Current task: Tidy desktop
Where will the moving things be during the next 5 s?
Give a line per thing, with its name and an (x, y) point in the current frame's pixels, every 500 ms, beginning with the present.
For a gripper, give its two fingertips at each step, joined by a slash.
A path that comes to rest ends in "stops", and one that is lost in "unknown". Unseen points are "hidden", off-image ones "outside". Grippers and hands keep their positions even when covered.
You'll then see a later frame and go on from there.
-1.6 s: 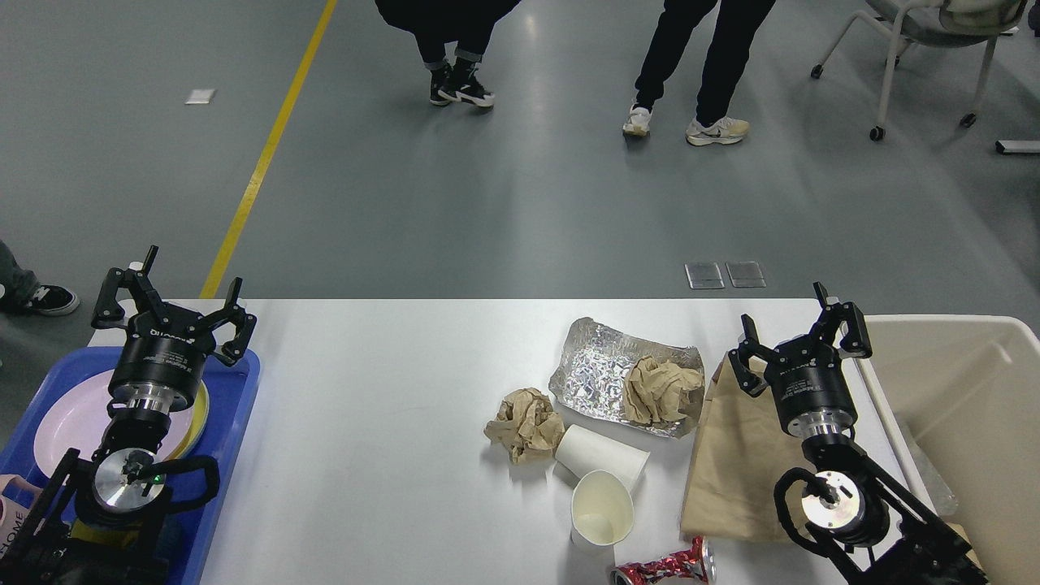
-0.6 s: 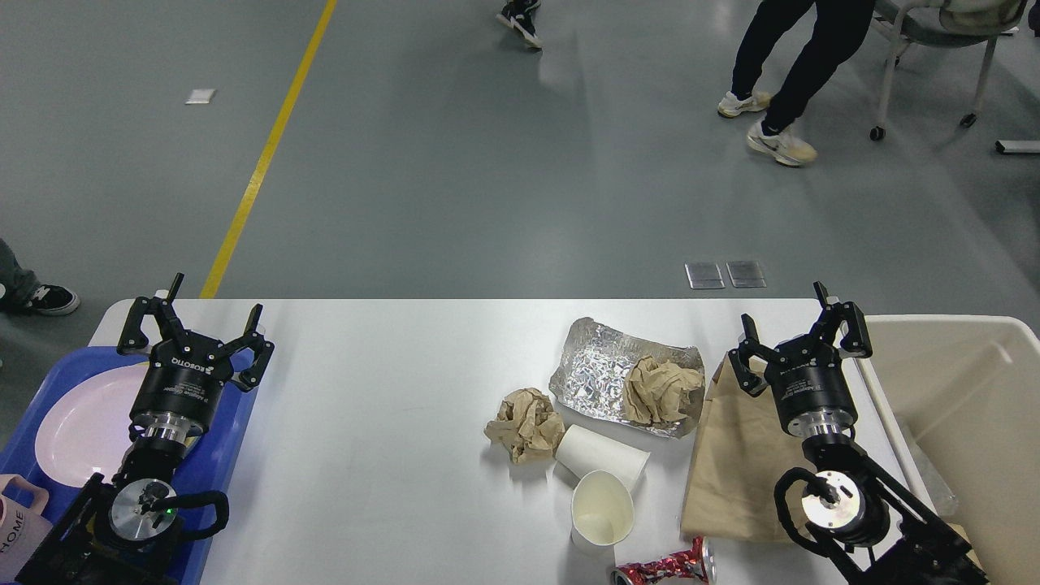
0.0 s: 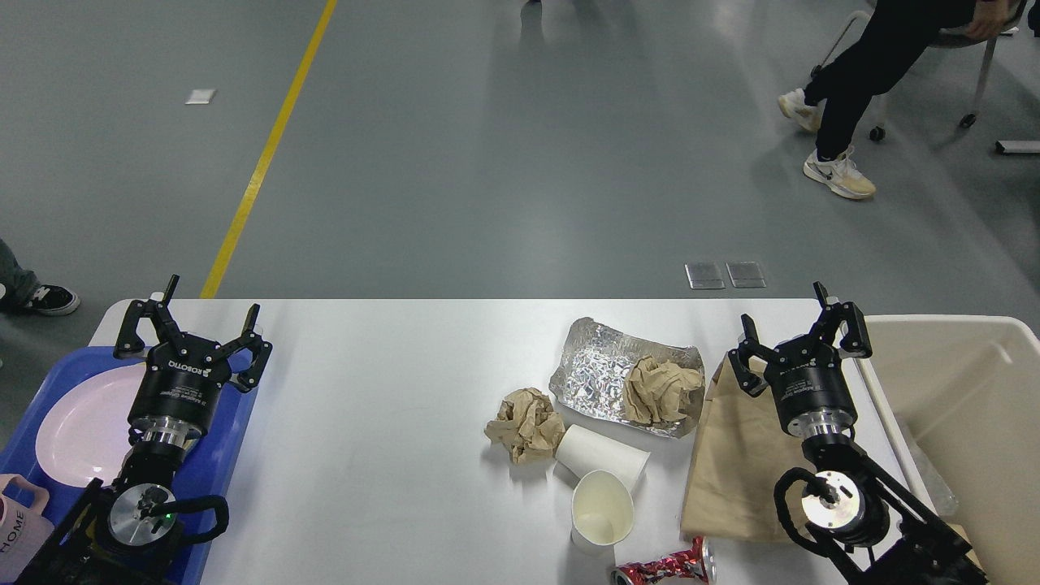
robot's right gripper: (819, 282)/(753, 311) (819, 282)/(753, 311) (815, 280)/(750, 309) (827, 278)/(760, 305) (825, 297)/(758, 324) (817, 297)/(751, 325) (809, 273)/(752, 314) (753, 237)/(752, 293) (683, 250)/(732, 294) (725, 322)/(823, 319) (817, 322)/(925, 326)

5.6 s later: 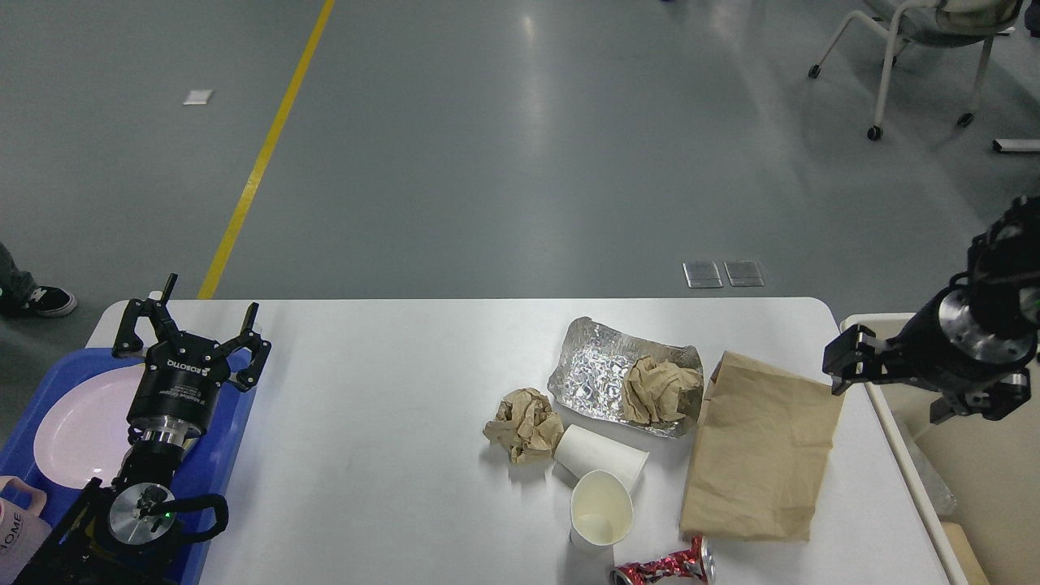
brown paper bag: (762, 449) (762, 449) (762, 450) (763, 457) (770, 460) (800, 417) (832, 371) (895, 332) (994, 336) (1030, 455) (1007, 504)
robot's right gripper: (832, 386)/(920, 410) (791, 436)/(861, 462) (769, 445)/(834, 474) (792, 478)/(793, 478) (797, 476)/(797, 476) (817, 468)/(817, 468) (879, 374)/(879, 374) (886, 349)/(886, 349) outside outside outside

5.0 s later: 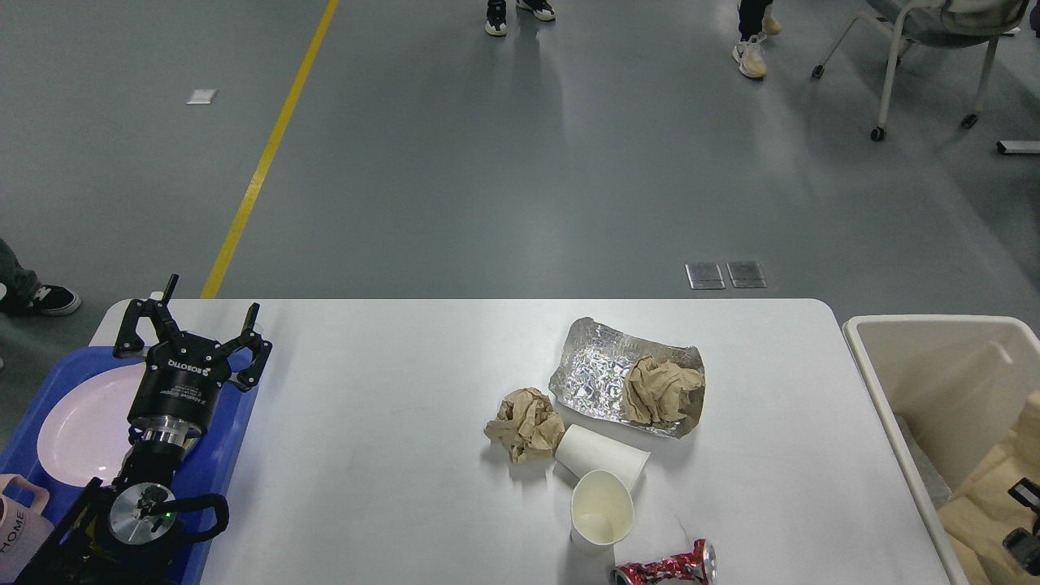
brown paper bag: (1008, 504) (994, 507) (978, 512) (962, 520) stops
robot's right gripper: outside (1030, 517)/(1034, 520) (1003, 492)/outside (1013, 442)/outside (904, 294)/(993, 324) (737, 295)/(837, 298) (721, 334)/(818, 337) (697, 352)/(790, 354) (667, 404)/(752, 405) (632, 447)/(705, 450) (661, 406)/(723, 421)

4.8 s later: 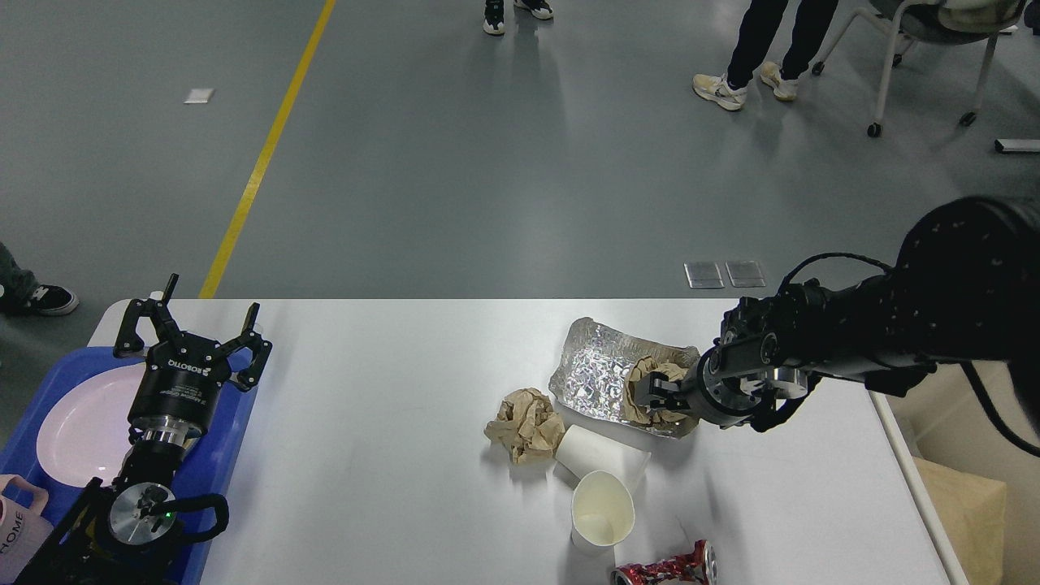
aluminium foil tray: (626, 377) (630, 380) (630, 380) (628, 379) (627, 378) (626, 377) (630, 381) (649, 362) (685, 346) (718, 349) (820, 351)
crumpled brown paper: (663, 390) (663, 385) (662, 382) (646, 380) (642, 380) (644, 377) (644, 381) (659, 363) (668, 348) (653, 353) (748, 348)
white paper cup: (601, 510) (601, 510) (601, 510) (601, 510) (601, 510) (601, 510) (599, 530) (598, 539) stops
white paper cup: (603, 458) (608, 466) (609, 468) (609, 468) (609, 468) (609, 468) (610, 488) (611, 497) stops
robot's right gripper: (648, 407)/(714, 419) (684, 404)/(744, 422) (692, 404)/(748, 422) (674, 401)/(719, 431) (655, 406)/(687, 440) (671, 409)/(681, 423) (677, 419)/(677, 419) (705, 391)/(705, 391) (753, 349)/(753, 349) (788, 350)/(788, 350) (910, 373)/(910, 373)

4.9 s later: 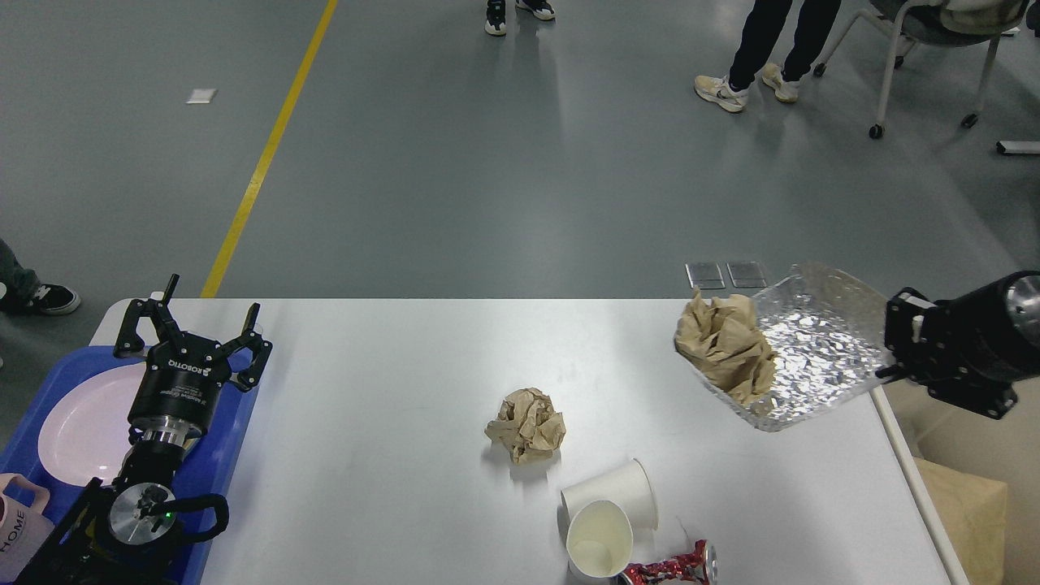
aluminium foil tray: (800, 348) (998, 382) (999, 449) (971, 471) (940, 458) (926, 440) stops
crumpled brown paper: (725, 346) (946, 362) (939, 431) (930, 455) hidden hidden hidden hidden hidden hidden hidden
robot's right gripper: (884, 370)/(884, 370) outside outside (1035, 513)/(1035, 513) (1024, 469)/outside (1005, 419)/outside (908, 288)/(991, 316) (768, 298)/(865, 304) (730, 340)/(829, 341) (714, 351)/(811, 351) (652, 388)/(745, 382)

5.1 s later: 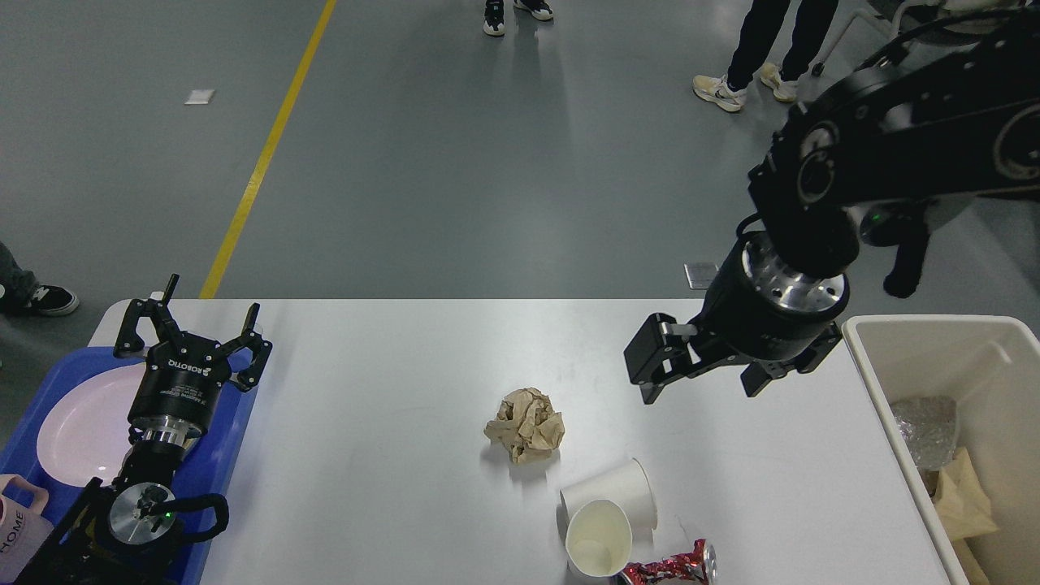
white paper cup: (598, 539) (598, 539) (598, 539) (598, 540) (601, 541) (609, 541) (593, 505) (612, 430) (709, 346) (924, 315) (1015, 396)
robot's right gripper: (631, 411)/(721, 401) (584, 458)/(664, 447) (579, 491)/(649, 483) (594, 529)/(658, 513) (634, 538)/(640, 537) (626, 540)/(626, 540) (609, 513)/(609, 513) (627, 440)/(627, 440) (728, 346)/(728, 346) (950, 315)/(950, 315) outside

